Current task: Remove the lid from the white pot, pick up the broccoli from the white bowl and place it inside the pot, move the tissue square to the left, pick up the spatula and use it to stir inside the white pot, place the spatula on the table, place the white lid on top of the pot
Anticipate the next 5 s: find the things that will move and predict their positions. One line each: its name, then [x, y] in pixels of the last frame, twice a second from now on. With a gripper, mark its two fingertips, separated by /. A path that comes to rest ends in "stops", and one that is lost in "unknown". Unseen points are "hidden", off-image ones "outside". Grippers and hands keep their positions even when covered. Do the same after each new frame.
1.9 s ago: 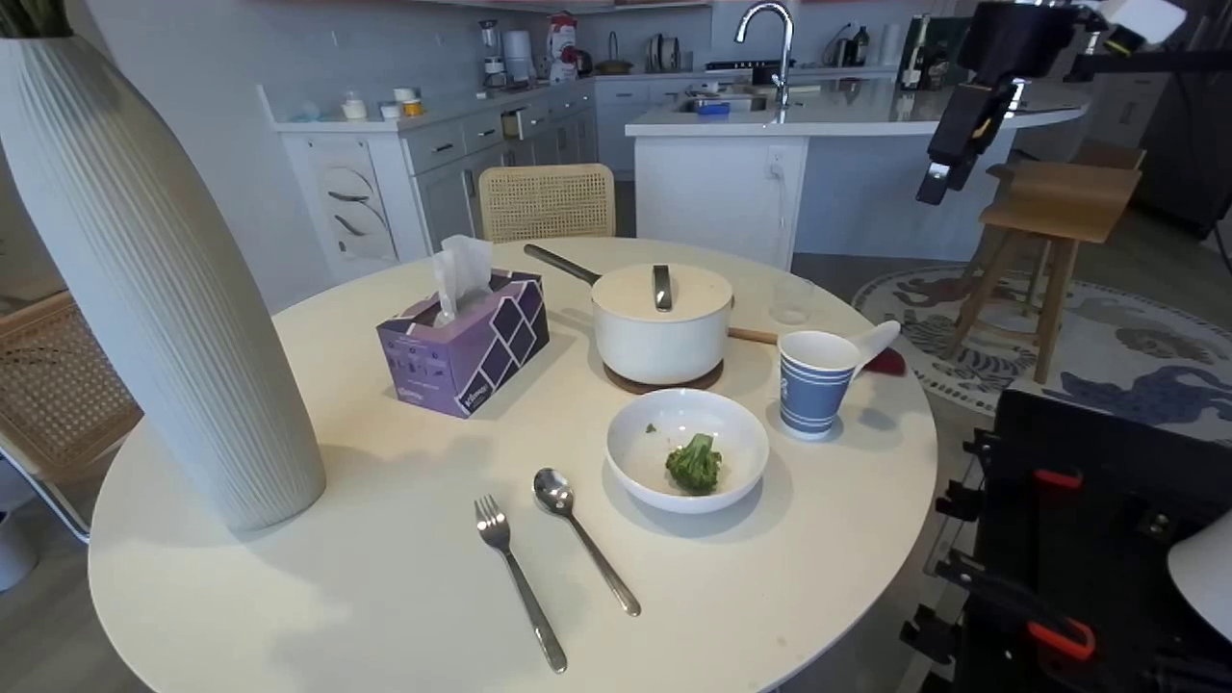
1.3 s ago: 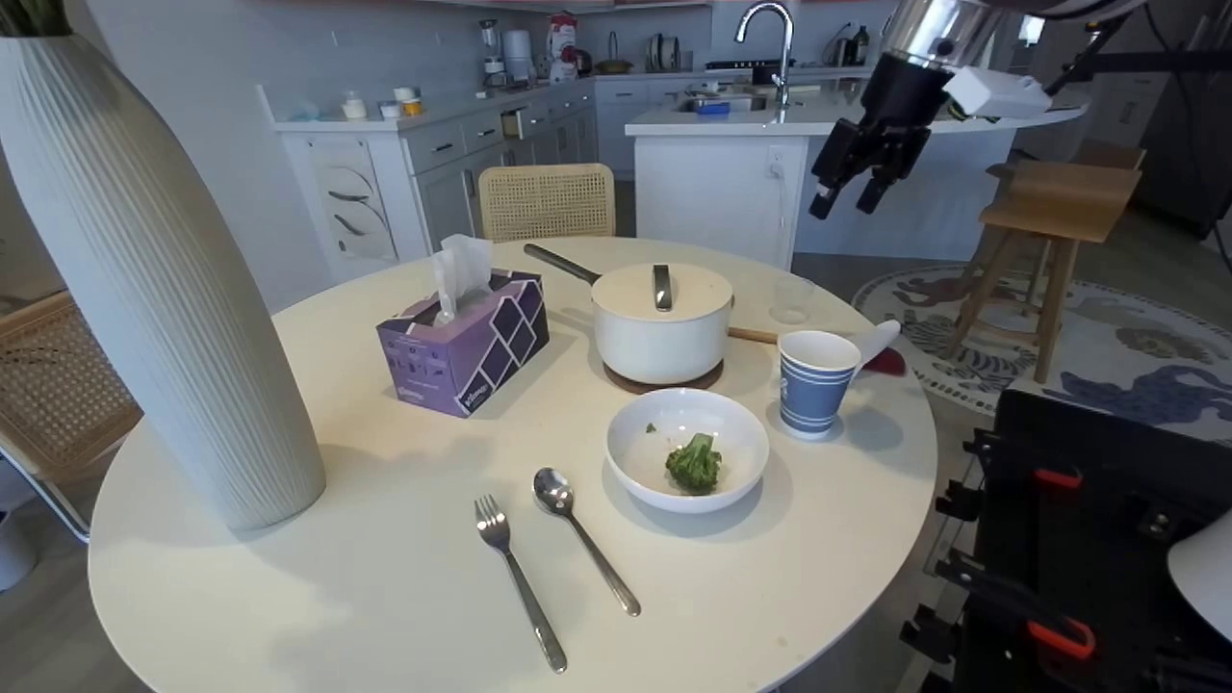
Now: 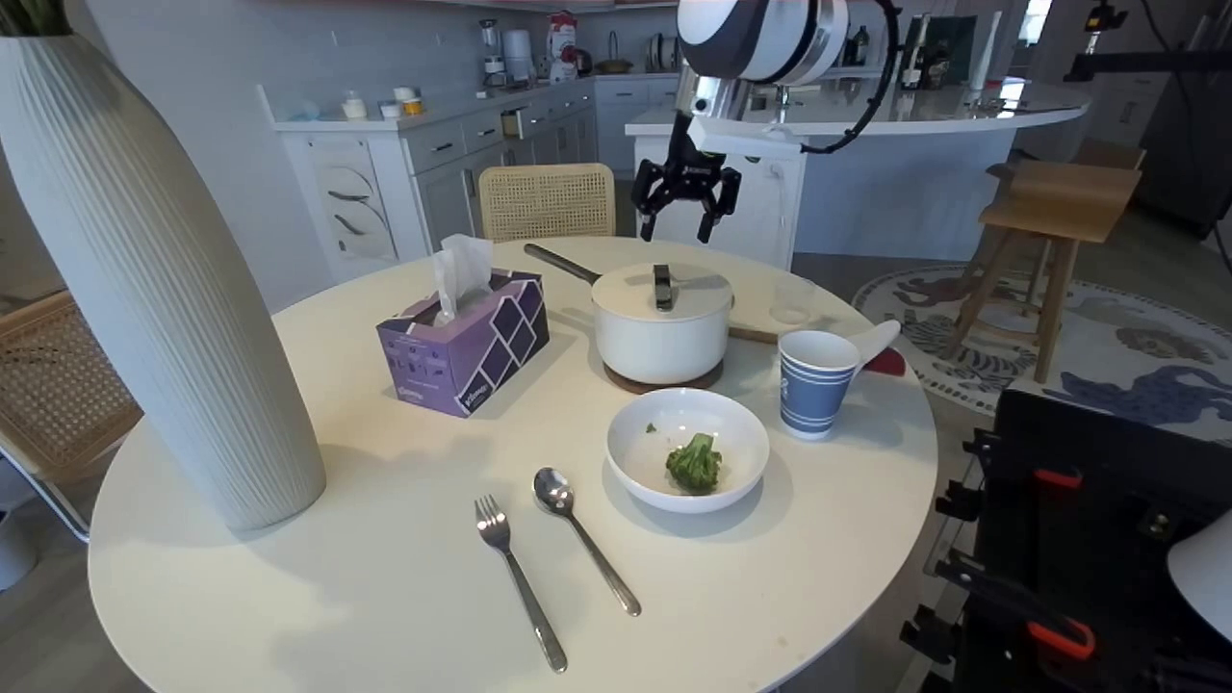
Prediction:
white pot lid: [662, 291] [662, 291] [662, 291] [662, 290] [662, 284] [673, 266] [703, 235] [721, 231] [711, 252] [693, 274] [683, 288]
gripper: [700, 239]/[648, 238] [670, 272]/[615, 272] [665, 284]/[617, 285] [667, 279]/[651, 282] [666, 278]/[651, 281] [676, 253]/[661, 256] [713, 219]/[699, 221] [731, 216]/[718, 217] [714, 243]/[702, 244] [696, 261]/[684, 262] [683, 277]/[672, 277]

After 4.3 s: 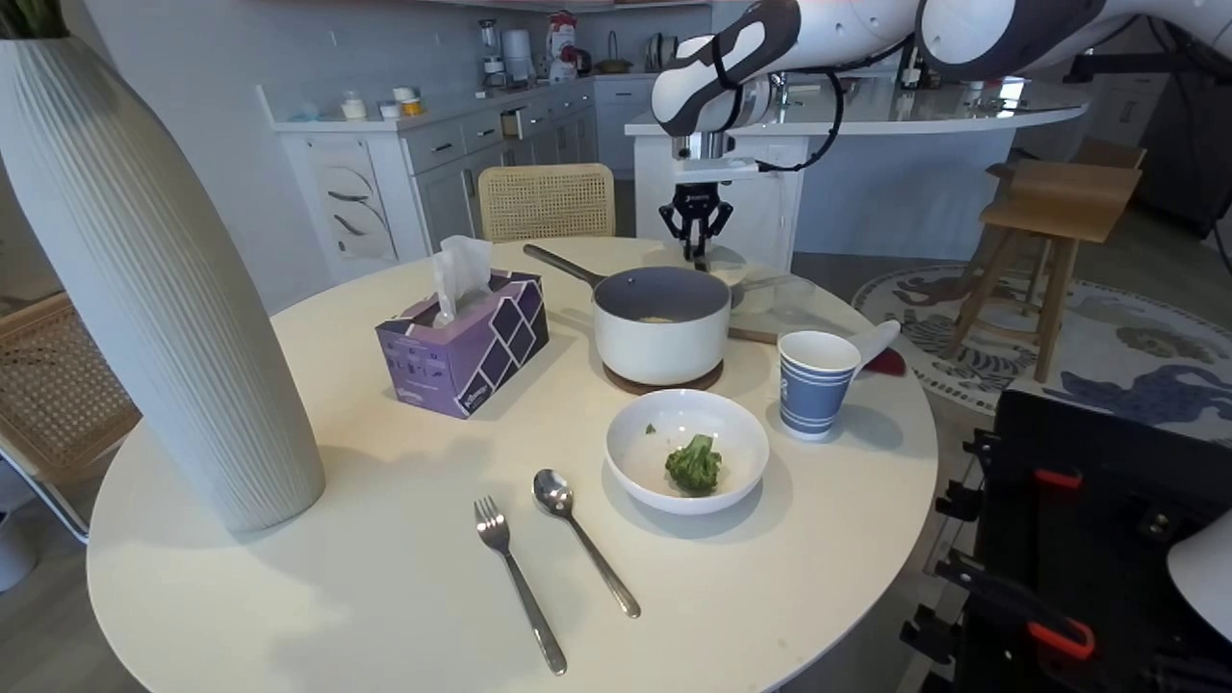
white pot lid: [697, 268] [684, 286] [683, 292] stops
gripper: [700, 255]/[689, 256] [687, 272]/[675, 273] [683, 282]/[671, 283] [689, 283]/[677, 284] [689, 281]/[678, 282] [693, 267]/[663, 269] [701, 245]/[657, 250] [700, 197]/[658, 205] [720, 160]/[680, 169] [723, 141]/[687, 149] [721, 154]/[689, 158]

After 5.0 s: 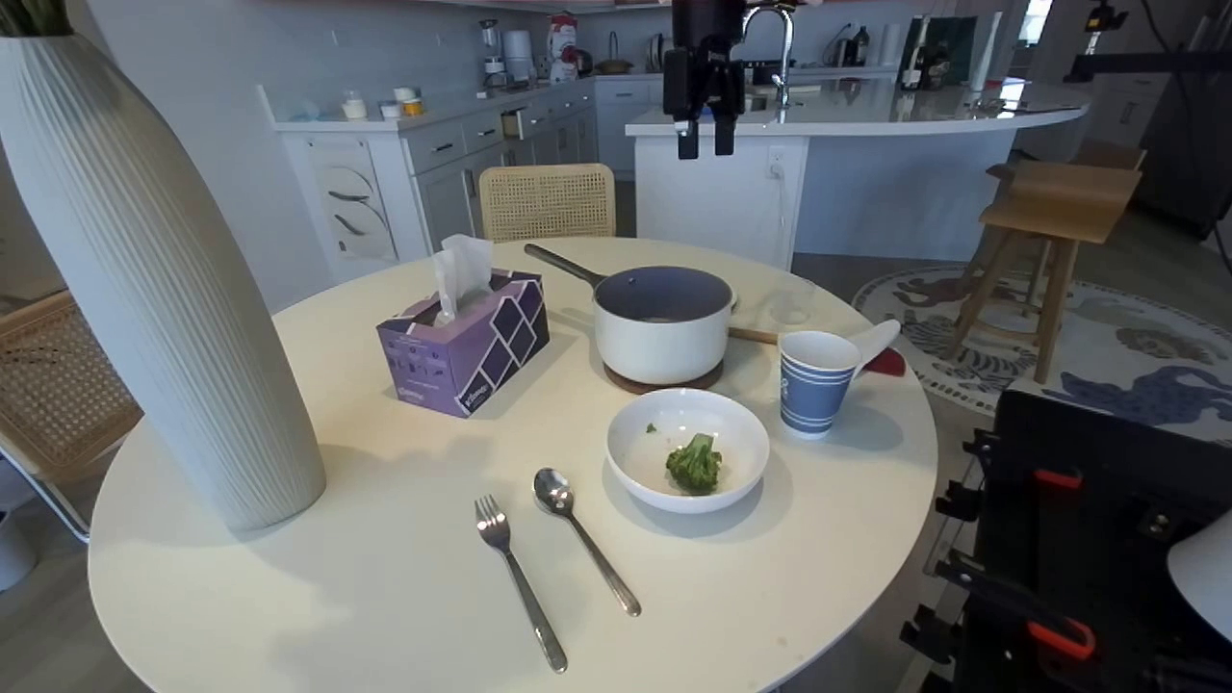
green broccoli floret: [693, 462] [693, 462] [693, 462] [693, 462] [693, 462] [693, 462] [693, 462] [693, 462] [693, 460] [691, 457] [681, 435]
gripper: [721, 154]/[689, 158] [738, 239]/[715, 254] [731, 321]/[713, 354] [718, 351]/[697, 388] [707, 381]/[682, 421] [707, 400]/[678, 442] [710, 409]/[680, 451] [707, 422]/[685, 454] [697, 435]/[690, 443] [693, 432]/[687, 439] [687, 411]/[681, 417]

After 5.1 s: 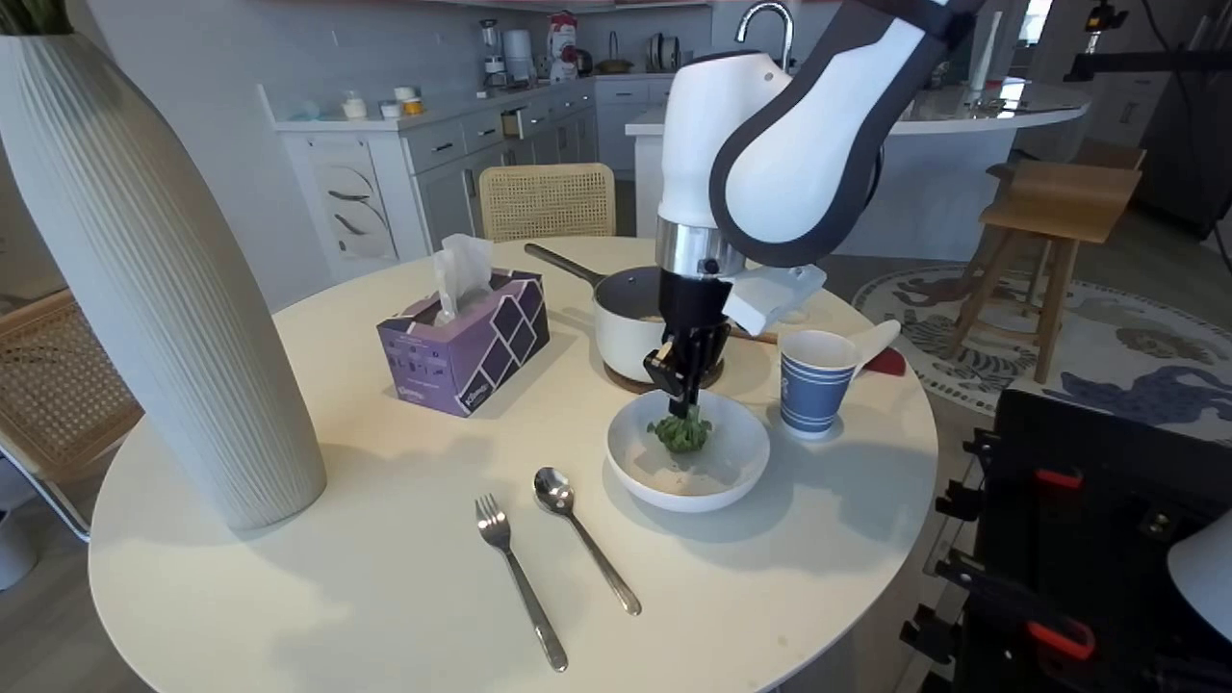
green broccoli floret: [680, 431] [657, 390] [635, 323] [638, 306] [641, 288] [644, 273] [666, 301] [676, 326] stops
gripper: [685, 407]/[678, 413] [660, 367]/[652, 372] [641, 300]/[633, 303] [655, 239]/[647, 240] [654, 238]/[647, 239] [649, 256]/[642, 257] [664, 255]/[653, 257] [680, 246]/[644, 250] [714, 222]/[670, 229] [760, 221]/[715, 229] [818, 243]/[774, 254]

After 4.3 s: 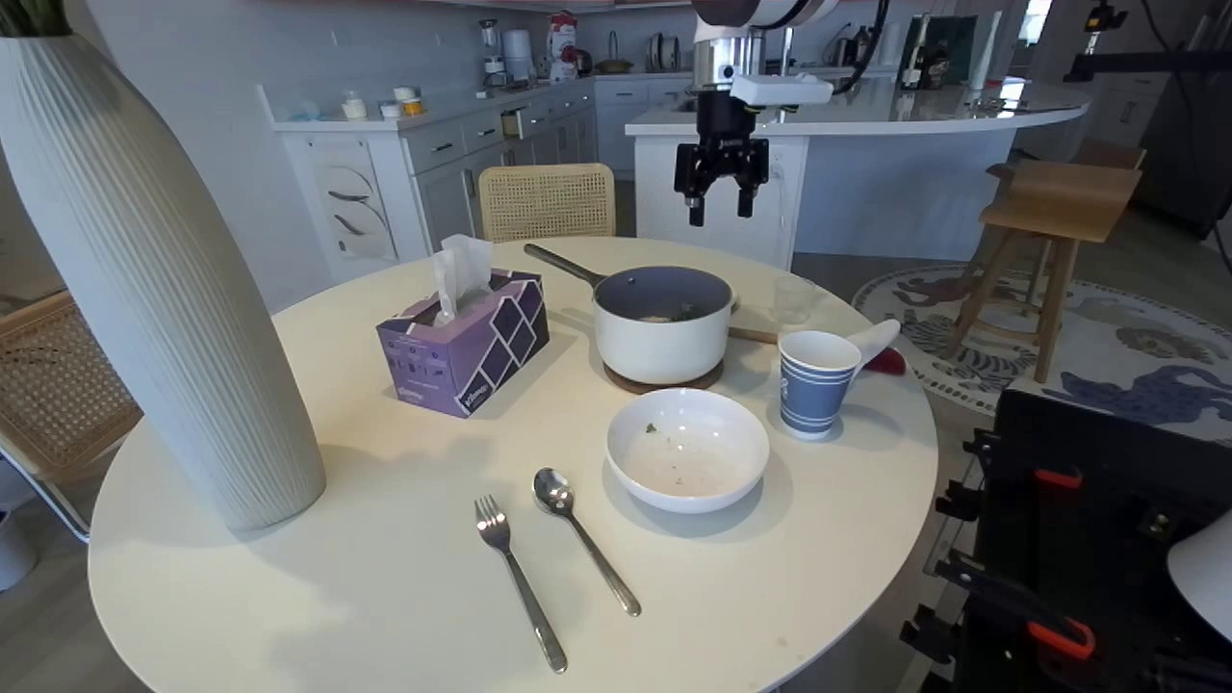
white tissue square: [837, 358] [837, 358] [837, 358] [837, 358] [837, 358] [837, 358] [837, 358] [837, 358] [839, 358] [829, 354] [813, 333]
gripper: [743, 216]/[699, 225] [800, 236]/[755, 246] [842, 256]/[798, 269] [852, 293]/[806, 306] [853, 324]/[803, 338] [865, 342]/[813, 356] [868, 348]/[816, 362] [868, 355]/[821, 368] [848, 362]/[832, 367] [835, 357]/[835, 357] [817, 308]/[817, 308]

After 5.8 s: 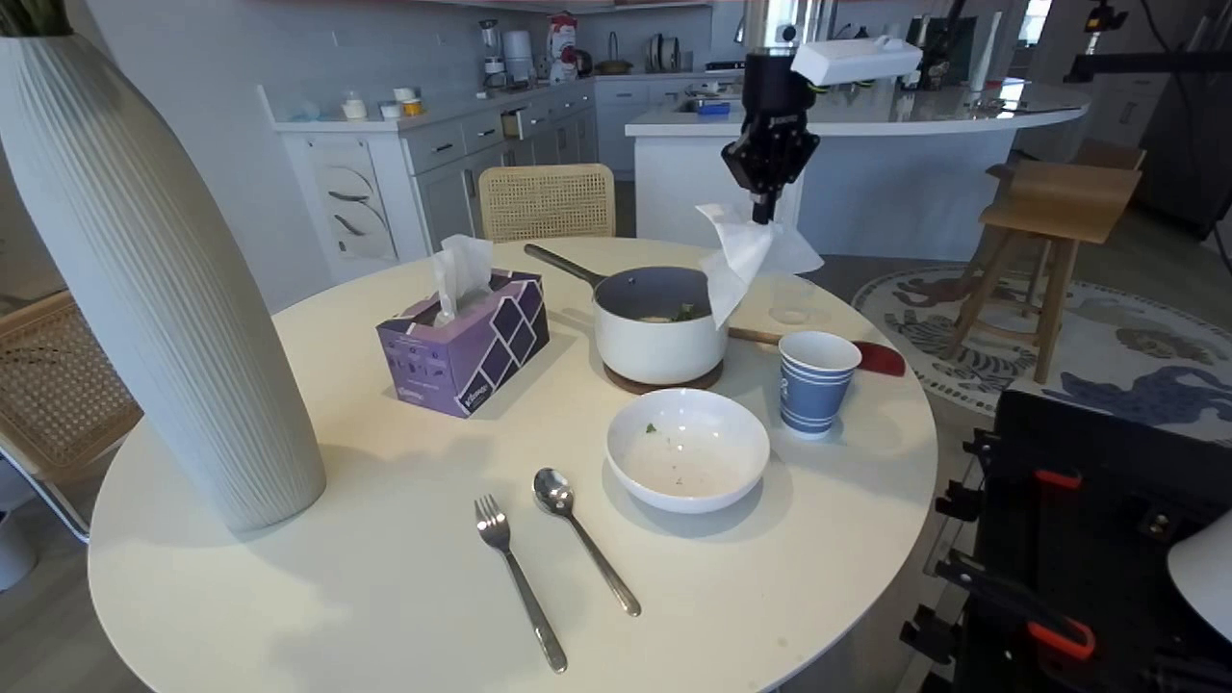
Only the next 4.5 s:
white tissue square: [753, 252] [658, 260] [572, 293] [505, 369] [438, 445] [374, 517] [354, 538] [334, 570] stops
gripper: [761, 221]/[760, 221] [673, 213]/[672, 213] [580, 239]/[579, 239] [474, 310]/[474, 310] [408, 395]/[408, 395] [370, 447]/[368, 449] [384, 415]/[335, 444] [454, 305]/[381, 335] [603, 223]/[540, 247] [725, 166]/[672, 188]

